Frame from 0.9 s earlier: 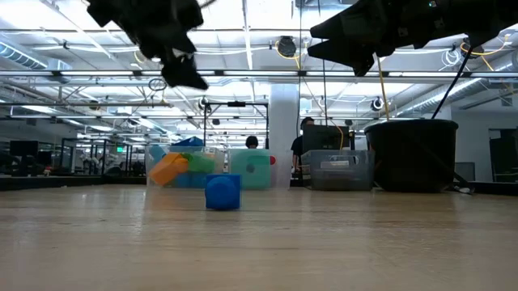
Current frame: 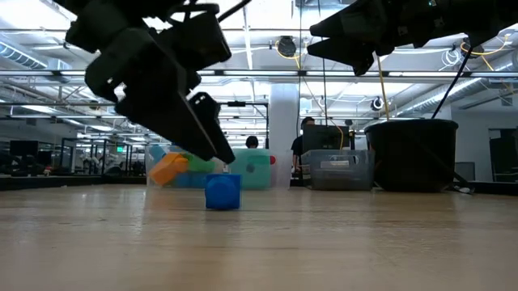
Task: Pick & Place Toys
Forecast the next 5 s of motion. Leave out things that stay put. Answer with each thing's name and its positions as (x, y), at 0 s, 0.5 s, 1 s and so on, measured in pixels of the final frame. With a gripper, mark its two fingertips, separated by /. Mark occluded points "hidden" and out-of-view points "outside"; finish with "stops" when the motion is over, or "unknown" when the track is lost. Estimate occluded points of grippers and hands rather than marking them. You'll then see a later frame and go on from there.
blue toy block: (223, 192) (223, 192) (230, 184) (225, 104) (201, 38) (188, 81) (200, 131) (202, 142) (202, 153) stops
robot's left gripper: (234, 155)/(215, 149) (243, 183)/(228, 187) (237, 192)/(228, 196) (240, 139)/(235, 133) (203, 25)/(210, 14) (186, 90)/(198, 87) (200, 141)/(212, 141) (202, 145)/(214, 145) (201, 148)/(216, 148) (191, 107)/(207, 100) (129, 27)/(136, 4)
robot's right gripper: (311, 31)/(308, 48) (311, 31)/(308, 48) (311, 31)/(308, 48) (311, 31)/(308, 48) (311, 31)/(308, 48) (311, 32)/(308, 48) (311, 32)/(308, 48) (311, 32)/(308, 48) (311, 32)/(308, 48) (311, 32)/(308, 47) outside/(361, 3)

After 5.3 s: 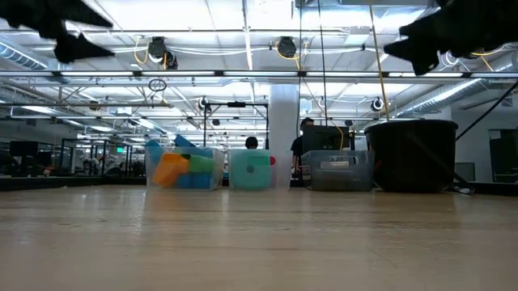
robot's left gripper: (116, 50)/(115, 23) (140, 88)/(132, 66) (140, 93)/(132, 76) stops
robot's right gripper: (399, 24)/(385, 41) (399, 51)/(390, 66) (409, 66)/(400, 77) (419, 61)/(405, 72) stops

